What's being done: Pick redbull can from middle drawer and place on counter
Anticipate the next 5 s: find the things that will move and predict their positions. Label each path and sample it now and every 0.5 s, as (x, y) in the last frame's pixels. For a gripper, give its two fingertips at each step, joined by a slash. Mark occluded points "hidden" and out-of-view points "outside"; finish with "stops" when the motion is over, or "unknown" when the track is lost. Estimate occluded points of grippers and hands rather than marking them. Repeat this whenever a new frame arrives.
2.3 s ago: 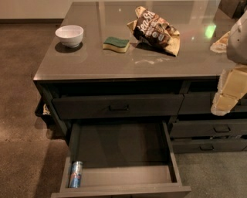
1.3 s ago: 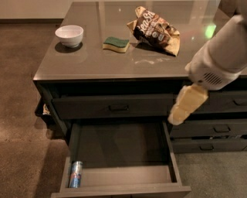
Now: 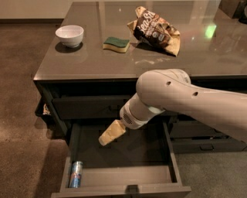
robot gripper with tan fingers: (101, 143)/(129, 115) (97, 143)/(126, 121) (92, 144)/(122, 126) (82, 152)/(116, 139) (71, 161)/(110, 151) (66, 167)/(106, 160) (65, 173)/(105, 168) (67, 175)/(106, 172) (72, 173)/(111, 171) (76, 171)/(115, 170) (79, 168)/(117, 168)

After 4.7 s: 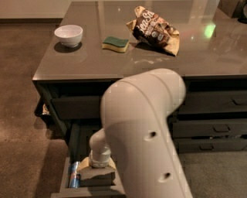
robot gripper with tan fingers: (78, 171)/(116, 169) (79, 168)/(116, 168) (74, 170)/(112, 169) (69, 173)/(107, 171) (64, 177)/(103, 174) (62, 178)/(101, 175) (63, 177)/(103, 175) (67, 175)/(107, 174) (76, 170)/(115, 172) (74, 171)/(114, 173) (71, 174)/(111, 174)

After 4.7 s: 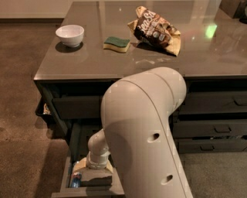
blue and silver Red Bull can: (76, 175) (76, 175) (76, 175) (78, 175) (86, 175) (87, 175) (91, 170) (98, 159) (110, 142) (125, 132) (140, 123)
robot gripper with tan fingers: (73, 172)/(113, 173) (70, 174)/(110, 174) (70, 177)/(107, 176) (71, 179)/(103, 177) (79, 180)/(96, 177) (80, 180)/(95, 179) (83, 173)/(98, 173) (90, 161)/(105, 161) (102, 145)/(118, 143) (117, 136)/(132, 133) (133, 128)/(147, 122)

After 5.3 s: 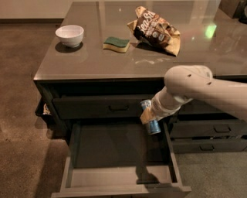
blue and silver Red Bull can: (151, 117) (161, 102) (166, 97) (167, 96) (178, 85) (183, 73) (179, 62) (169, 56) (158, 51) (152, 50) (148, 50)
robot gripper with tan fingers: (143, 122)/(157, 115) (152, 107)/(167, 100) (156, 101)/(172, 94) (158, 100)/(173, 93) (167, 89)/(184, 81) (173, 76)/(189, 69) (169, 66)/(185, 58) (159, 60)/(175, 53) (149, 55)/(164, 48) (143, 53)/(157, 46) (140, 52)/(154, 46)

